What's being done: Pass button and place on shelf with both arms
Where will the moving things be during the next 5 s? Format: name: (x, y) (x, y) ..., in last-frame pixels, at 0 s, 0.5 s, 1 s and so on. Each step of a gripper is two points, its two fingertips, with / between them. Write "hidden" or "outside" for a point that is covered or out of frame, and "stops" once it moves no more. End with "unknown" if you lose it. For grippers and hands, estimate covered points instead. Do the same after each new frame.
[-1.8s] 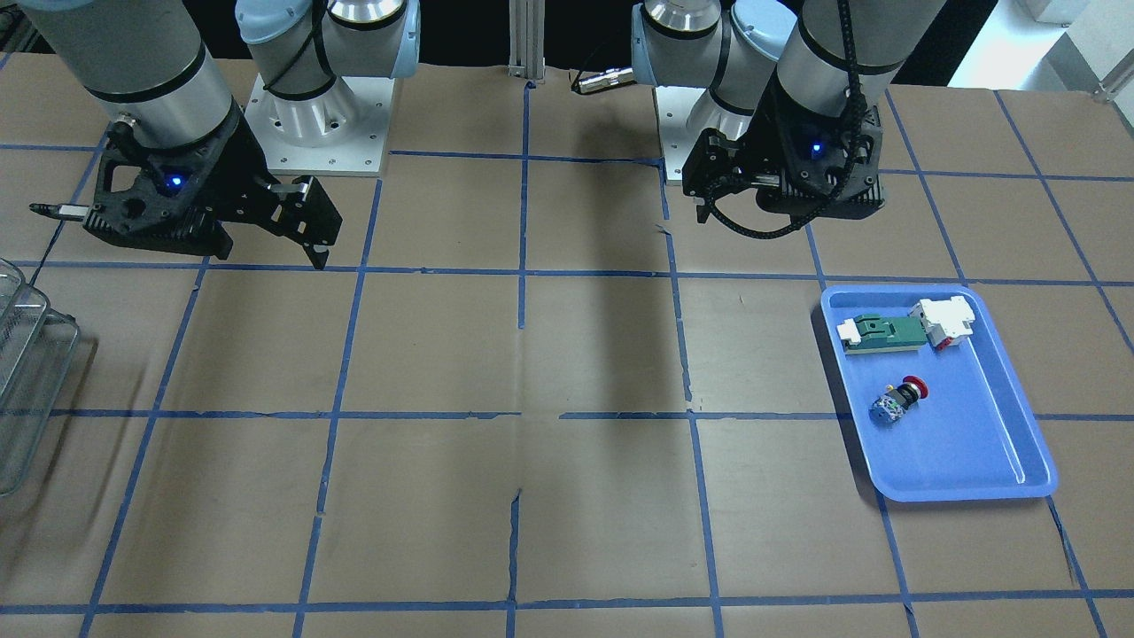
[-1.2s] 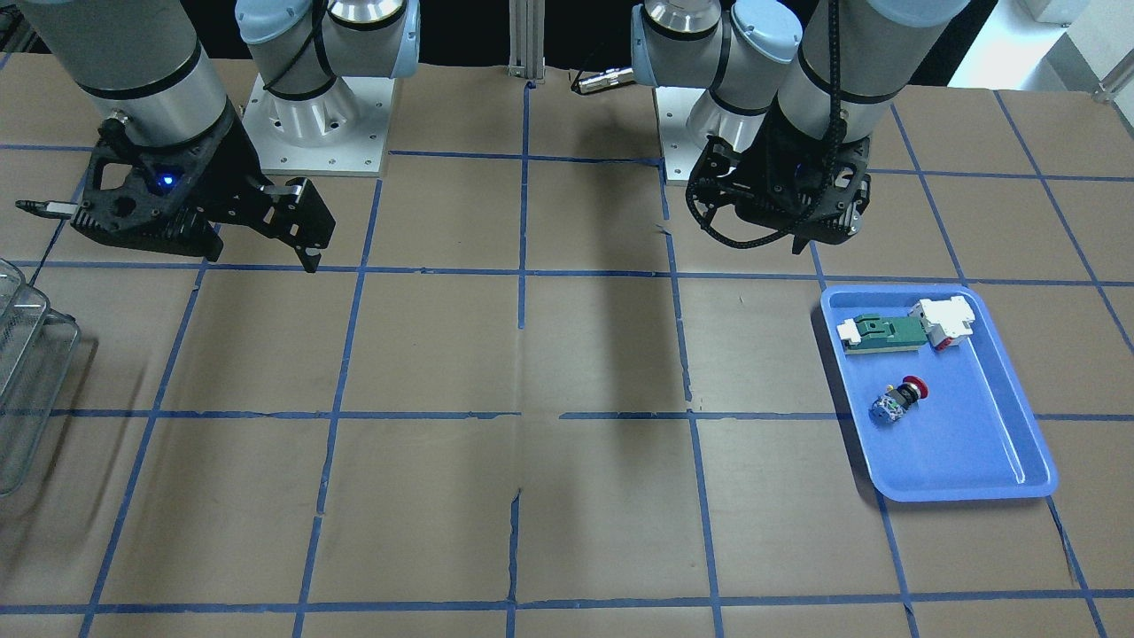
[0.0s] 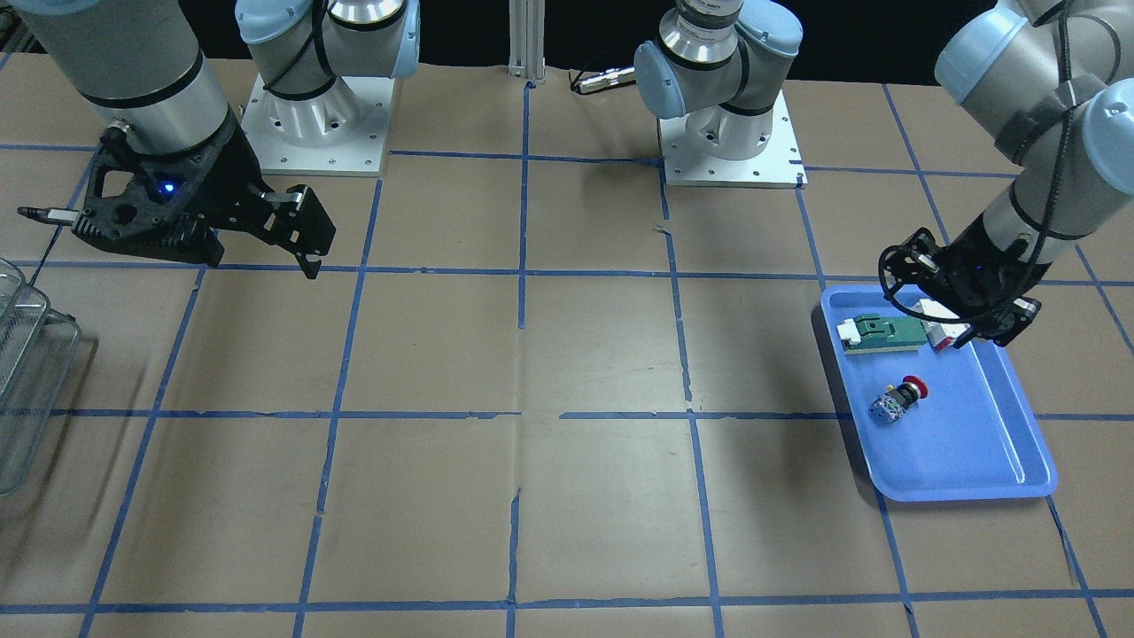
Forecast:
red-capped push button: (900, 399) (900, 399) (900, 399) (900, 399) (900, 399) (898, 401) (893, 409) (751, 382) (603, 351) (512, 283) (421, 214)
robot's left gripper: (950, 342)/(887, 298) (973, 370)/(916, 325) (953, 406)/(903, 361) (931, 411)/(886, 366) (918, 408)/(886, 375) (916, 405)/(899, 388) (905, 418)/(888, 398) (797, 414)/(783, 389) (617, 373)/(610, 345) (499, 302)/(497, 273) (418, 229)/(422, 202)
robot's right gripper: (310, 270)/(222, 259) (312, 271)/(224, 260) (313, 274)/(225, 263) (312, 275)/(225, 264) (309, 278)/(220, 268) (316, 291)/(229, 284) (334, 290)/(246, 297) (348, 248)/(263, 294) (322, 229)/(255, 301) (315, 220)/(269, 302) (321, 170)/(301, 240)

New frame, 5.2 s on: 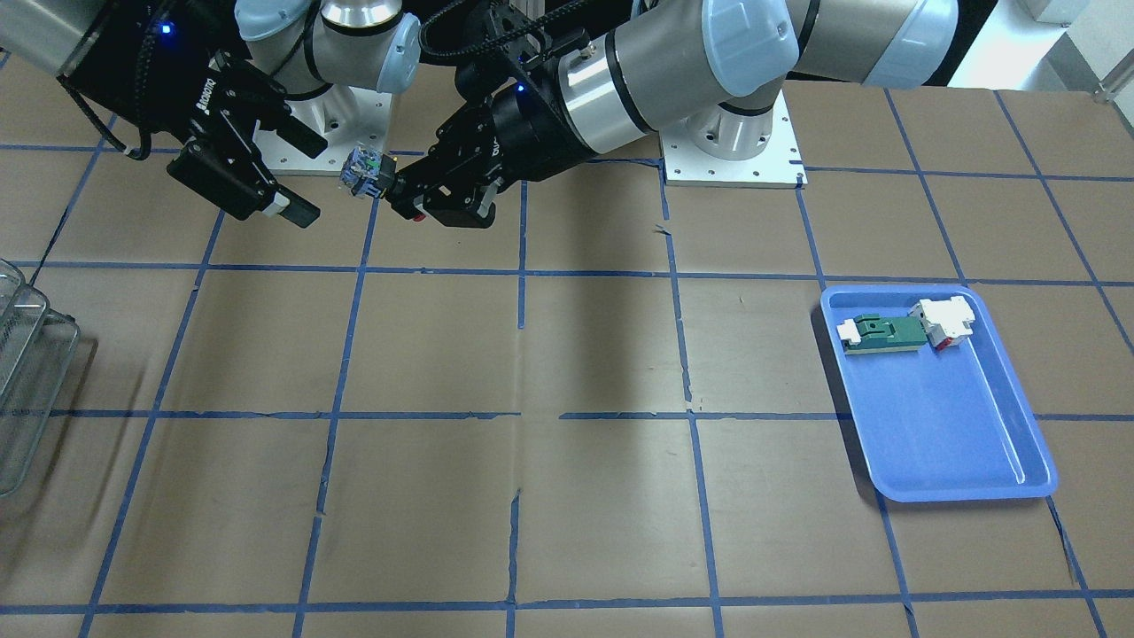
red-capped push button: (379, 183) (373, 158) (369, 150) (367, 145) (365, 141) (363, 136) (358, 132) (342, 138) (326, 144) hidden hidden
robot's left gripper: (397, 209)/(402, 183) (387, 189)/(393, 164) (381, 183)/(387, 158) (378, 176)/(385, 151) (378, 177)/(385, 152) (377, 167)/(383, 143) (371, 153)/(378, 130) (379, 156)/(396, 100) (472, 219)/(461, 153) (621, 260)/(558, 208) (707, 232)/(621, 207)
robot's right gripper: (323, 152)/(314, 216) (332, 116)/(328, 176) (344, 96)/(339, 153) (355, 89)/(346, 149) (360, 97)/(352, 152) (365, 111)/(360, 144) (365, 109)/(361, 139) (365, 110)/(361, 137) (317, 135)/(310, 164) (114, 243)/(90, 277) outside

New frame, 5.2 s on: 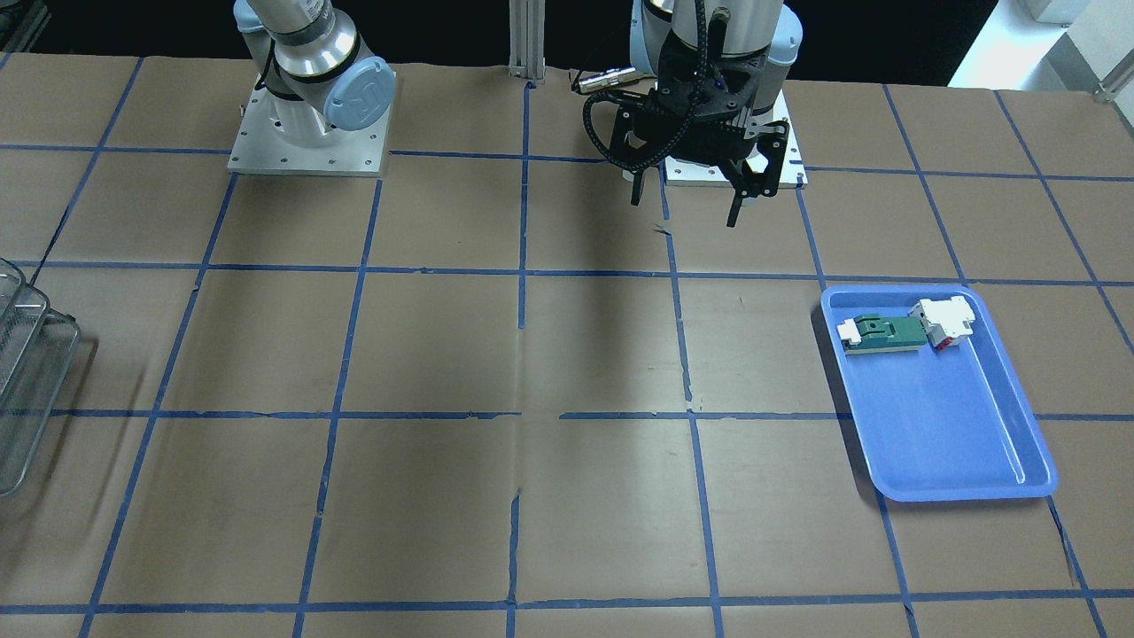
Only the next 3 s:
robot's left gripper: (725, 223)/(639, 203) (731, 206)/(644, 190) (748, 191)/(657, 182) (776, 170)/(685, 171) (742, 214)/(663, 212) (770, 218)/(693, 221) (769, 244)/(690, 248)
robot's right gripper: outside outside outside outside (141, 254)/(53, 303) (259, 234)/(165, 261) (336, 221)/(246, 226)

